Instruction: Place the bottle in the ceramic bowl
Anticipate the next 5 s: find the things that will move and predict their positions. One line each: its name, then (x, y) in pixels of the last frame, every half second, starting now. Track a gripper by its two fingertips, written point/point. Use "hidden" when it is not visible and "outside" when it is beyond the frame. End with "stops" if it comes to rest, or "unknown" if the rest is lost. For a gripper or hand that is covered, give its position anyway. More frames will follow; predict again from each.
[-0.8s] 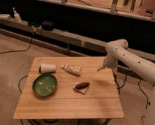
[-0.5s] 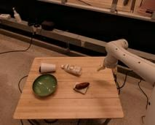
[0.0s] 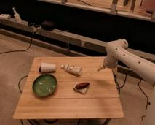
robot's right gripper: (115, 75)/(99, 72) (115, 75)/(99, 72) (115, 75)/(99, 72) (115, 75)/(99, 72) (115, 74)/(99, 72) (109, 68)/(95, 72) (99, 62)/(90, 72) (89, 61)/(84, 73) (86, 60)/(82, 73) (77, 61)/(76, 73) (75, 63)/(74, 75)

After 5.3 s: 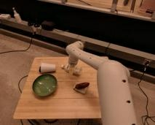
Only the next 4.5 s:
small white plastic bottle: (72, 70) (72, 70) (72, 70) (72, 70) (72, 70) (70, 69) (68, 67) (56, 71) (46, 75) (43, 78)
robot's right gripper: (74, 64)/(73, 76) (74, 66)/(72, 77) (75, 66)/(73, 77) (77, 66)/(74, 77) (77, 68)/(75, 78) (76, 71)/(76, 74) (74, 69)/(74, 70) (64, 69)/(65, 74) (53, 74)/(55, 78) (48, 74)/(53, 82)

